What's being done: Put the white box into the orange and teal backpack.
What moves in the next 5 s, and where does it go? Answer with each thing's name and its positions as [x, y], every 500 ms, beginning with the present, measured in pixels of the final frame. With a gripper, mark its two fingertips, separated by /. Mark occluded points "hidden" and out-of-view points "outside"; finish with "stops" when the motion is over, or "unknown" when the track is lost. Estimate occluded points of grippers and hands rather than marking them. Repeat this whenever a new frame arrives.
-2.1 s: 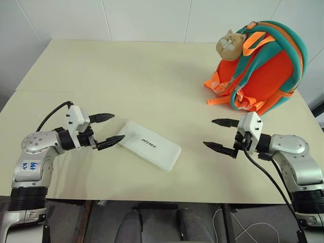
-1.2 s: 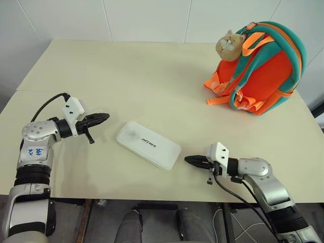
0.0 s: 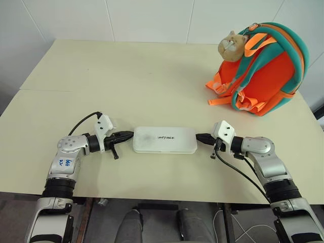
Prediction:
white box: [165, 140] [167, 140] [165, 140] [165, 140] [163, 139] [164, 138] [155, 126] [147, 122] [143, 121] [128, 116] [104, 103]
orange and teal backpack: [261, 70] [261, 70] [261, 70] [262, 70] [266, 71] [266, 71] [266, 71] [263, 70] [257, 68] [218, 82] [207, 101]
tan plush keychain: [230, 47] [230, 47] [230, 47] [231, 47] [235, 48] [235, 48] [235, 48] [230, 48] [223, 48] [180, 74] [172, 101]
left gripper: [134, 133]/[134, 135] [133, 130]/[136, 136] [122, 130]/[130, 138] [137, 138]/[142, 138] [145, 139]/[152, 139] [149, 137]/[153, 136] [142, 127]/[146, 125] [136, 123]/[139, 122] [132, 124]/[135, 122] [119, 118]/[121, 116] [94, 113]/[96, 110]
right gripper: [195, 135]/[195, 137] [206, 128]/[202, 139] [208, 126]/[204, 147] [196, 137]/[194, 158] [194, 134]/[190, 154] [194, 136]/[189, 157] [233, 101]/[224, 110] [244, 82]/[235, 84] [230, 74]/[223, 73] [200, 100]/[193, 96] [202, 130]/[196, 127]

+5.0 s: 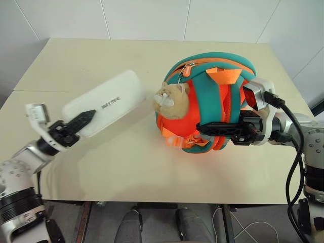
white box: [104, 103] [123, 100] [150, 94] [176, 86] [192, 84] [206, 85] hidden hidden hidden hidden hidden
orange and teal backpack: [207, 101] [211, 102] [220, 100] [229, 99] [224, 100] [220, 102] [221, 110] [221, 111] [218, 111] [215, 111] [211, 111]
tan plush keychain: [172, 101] [176, 101] [182, 97] [187, 94] [181, 92] [176, 94] [181, 105] [180, 108] [180, 109] [165, 100] [144, 86]
left gripper: [94, 113]/[96, 110] [110, 109]/[113, 107] [137, 102]/[140, 100] [162, 93]/[165, 91] [179, 87]/[183, 85] [192, 88]/[196, 86] [192, 92]/[194, 99] [166, 87]/[162, 114] [179, 92]/[174, 127] [160, 85]/[159, 109] [137, 76]/[138, 87]
right gripper: [202, 130]/[196, 127] [203, 131]/[197, 128] [201, 130]/[196, 127] [201, 130]/[195, 127] [199, 136]/[194, 134] [203, 140]/[197, 139] [207, 150]/[202, 150] [205, 150]/[200, 149] [204, 149]/[198, 148] stops

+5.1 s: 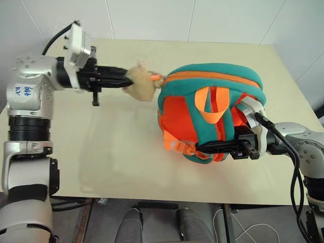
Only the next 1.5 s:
tan plush keychain: [140, 84] [148, 117] [152, 123] [150, 120]
left gripper: [133, 74]/[134, 83] [142, 111]/[145, 119] [140, 123]/[144, 139] [127, 127]/[132, 150]
right gripper: [201, 149]/[196, 148] [200, 148]/[195, 147] [213, 136]/[207, 143] [242, 119]/[234, 138]

